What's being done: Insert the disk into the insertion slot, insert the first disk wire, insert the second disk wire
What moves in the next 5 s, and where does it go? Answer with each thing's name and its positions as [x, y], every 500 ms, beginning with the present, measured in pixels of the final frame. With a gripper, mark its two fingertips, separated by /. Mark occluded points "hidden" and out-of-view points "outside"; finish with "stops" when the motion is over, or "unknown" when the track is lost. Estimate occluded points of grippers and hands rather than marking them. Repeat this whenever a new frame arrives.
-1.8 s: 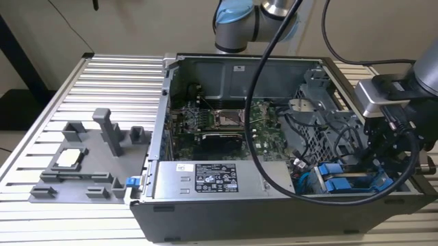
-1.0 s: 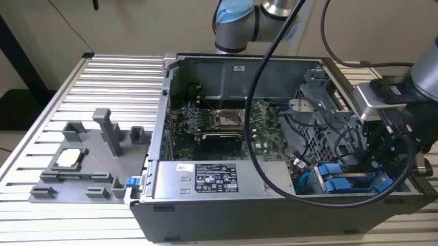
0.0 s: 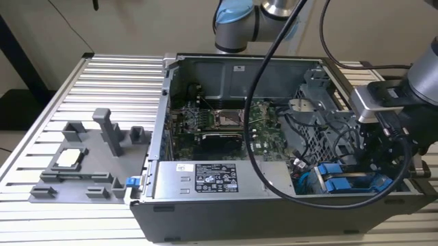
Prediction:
gripper: [364, 160]/[367, 167] [369, 152]/[374, 161] [377, 144]/[382, 153] [381, 139]/[387, 148] [379, 140]/[384, 149] [375, 139]/[380, 148] [368, 133]/[372, 142] [361, 126]/[365, 134] [353, 121]/[357, 129] [343, 118]/[346, 126] [338, 119]/[342, 127]

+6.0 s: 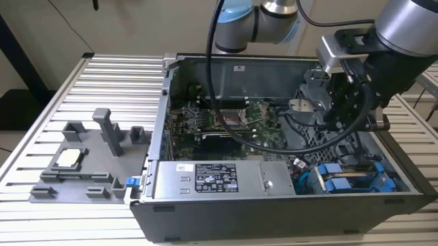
gripper: [328, 120]/[332, 128] [323, 120]/[326, 128] [319, 121]/[322, 129] [318, 122]/[322, 130] [317, 121]/[320, 130] [317, 121]/[320, 129] [317, 120]/[320, 128] [317, 120]/[320, 128] [317, 122]/[319, 126] stops

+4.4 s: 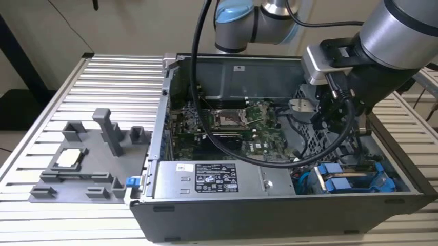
black disk power cable: [307, 123] [307, 124] [307, 125] [310, 127] [312, 129] [314, 132] [316, 133] [318, 134] [323, 136] [328, 137] [329, 138]
gripper: [318, 123]/[319, 126] [318, 123]/[319, 126] [320, 129]/[321, 132] [323, 137]/[324, 140] [328, 143]/[329, 146] [332, 146]/[334, 149] [332, 146]/[334, 149] [334, 148]/[336, 151] [341, 153]/[343, 156] [344, 156]/[345, 159] [344, 157]/[346, 160]

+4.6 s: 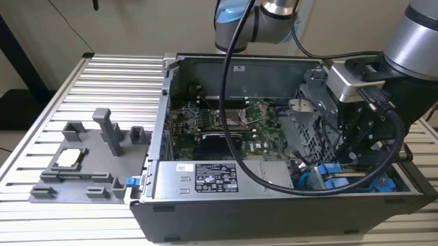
gripper: [344, 156]/[345, 159] [344, 158]/[346, 161] [347, 162]/[349, 165] [349, 165]/[351, 168] [350, 166]/[352, 169] [353, 165]/[355, 168] [351, 161]/[353, 164] stops

